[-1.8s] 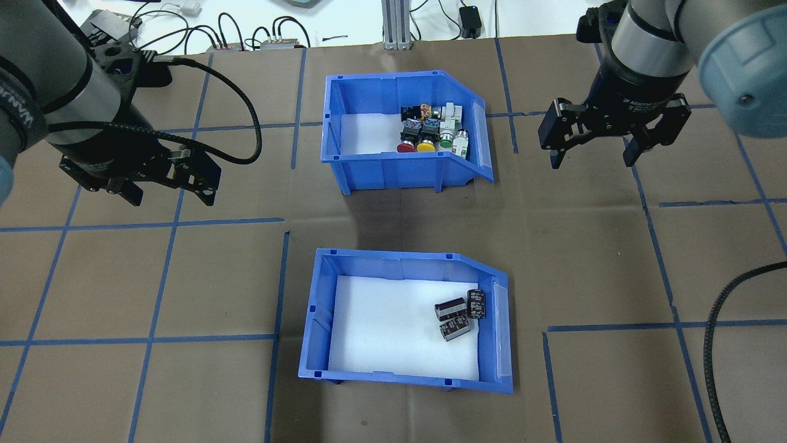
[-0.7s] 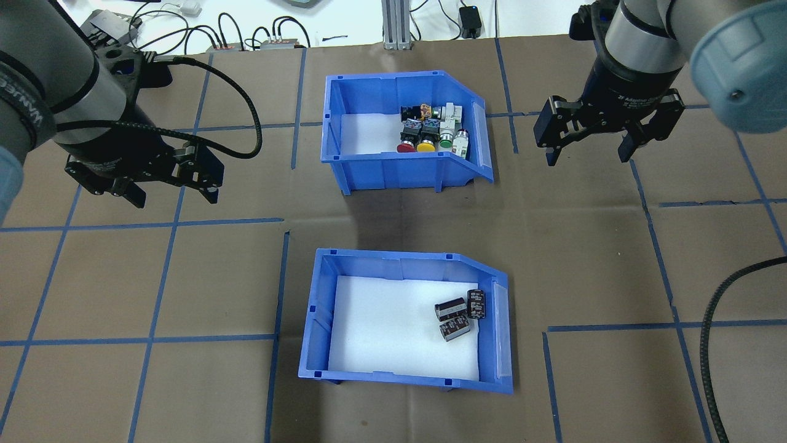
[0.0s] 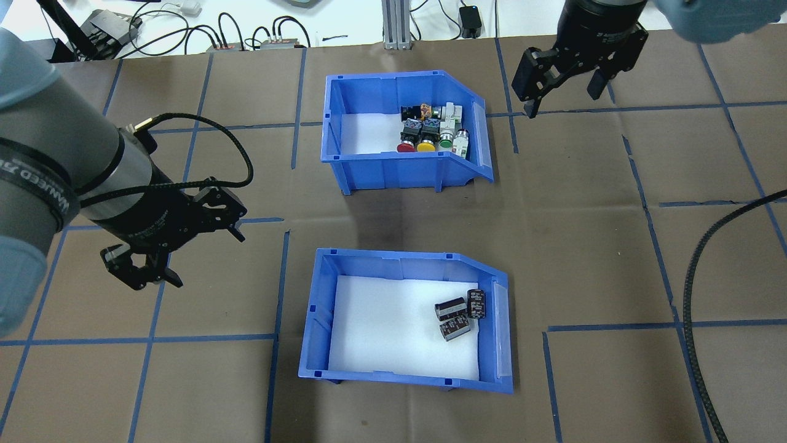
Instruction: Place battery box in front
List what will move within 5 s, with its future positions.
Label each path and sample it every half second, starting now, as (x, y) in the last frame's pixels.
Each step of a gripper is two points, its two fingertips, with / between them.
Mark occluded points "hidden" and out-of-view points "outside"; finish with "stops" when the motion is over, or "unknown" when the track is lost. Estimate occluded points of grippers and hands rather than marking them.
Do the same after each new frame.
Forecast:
blue bin with black batteries: (407, 320) (407, 320) (407, 320) (407, 320) (407, 320) (407, 320) (407, 320) (410, 315) (406, 303) (380, 257) (370, 193)
blue bin with colored push buttons: (406, 132) (406, 132) (406, 132) (406, 132) (406, 132) (406, 132) (406, 132) (414, 114) (465, 85) (572, 80) (635, 106)
robot's left gripper: (176, 276)/(235, 237) (230, 369)/(261, 304) (302, 430)/(317, 361) (337, 426)/(343, 361) (362, 401)/(365, 341) (371, 404)/(374, 345) (380, 401)/(382, 352) (381, 377)/(381, 375) (384, 360)/(384, 360) (357, 312)/(357, 312) (348, 242)/(348, 242)
robot's right gripper: (532, 114)/(591, 98) (471, 125)/(504, 87) (407, 151)/(420, 106) (375, 172)/(380, 127) (377, 183)/(379, 140) (377, 179)/(379, 146) (383, 163)/(383, 162) (392, 150)/(392, 150) (444, 111)/(444, 111) (570, 96)/(570, 96) (652, 135)/(652, 135)

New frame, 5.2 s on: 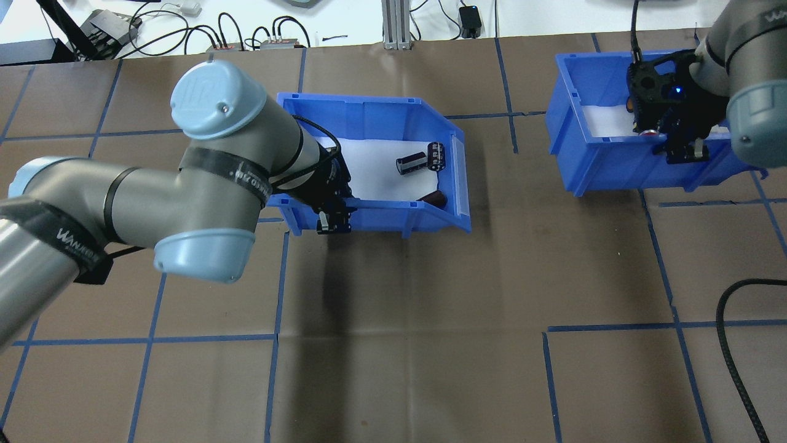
blue bin with black batteries: (370, 164) (390, 123) (397, 113) (390, 122) stops
blue bin with colored push buttons: (652, 122) (651, 146) (646, 172) (631, 211) (593, 234) (546, 254) (510, 264) (466, 255) (451, 256) (448, 265) (448, 268)
robot's left gripper: (354, 208)/(354, 208) (378, 157)/(378, 156) (387, 155)/(385, 124) (380, 142)/(377, 109) (344, 131)/(355, 86) (262, 126)/(307, 88) (202, 130)/(268, 119) (185, 141)/(254, 144) (179, 145)/(248, 149) (183, 152)/(251, 156) (194, 160)/(258, 167)
robot's right gripper: (659, 154)/(659, 154) (660, 185)/(660, 185) (661, 207)/(661, 207) (646, 257)/(646, 257) (597, 284)/(597, 284) (544, 305)/(544, 305) (502, 315)/(502, 315) (454, 307)/(454, 307) (436, 313)/(436, 306) (436, 342)/(432, 286) (433, 331)/(431, 274)

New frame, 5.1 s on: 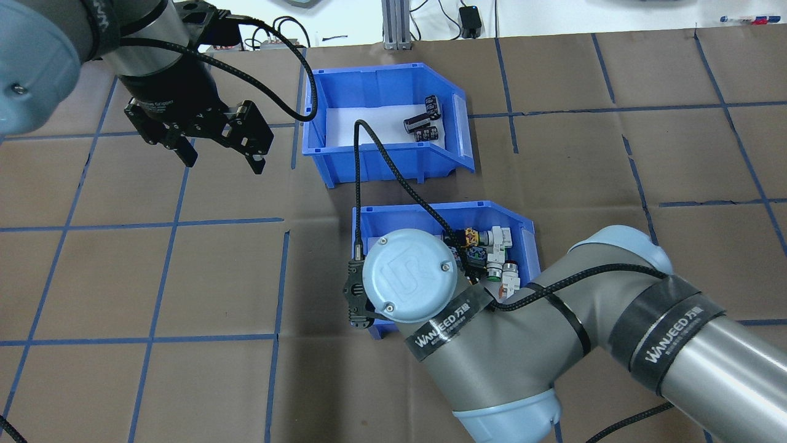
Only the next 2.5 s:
robot's left gripper: (195, 161)/(258, 168) (185, 161)/(248, 169) (185, 163)/(247, 170) (178, 173)/(240, 178) stops
robot's right gripper: (434, 328)/(431, 270) (465, 286)/(471, 225) (521, 207)/(556, 155) (564, 133)/(623, 103) (560, 124)/(627, 118) (554, 133)/(619, 131)

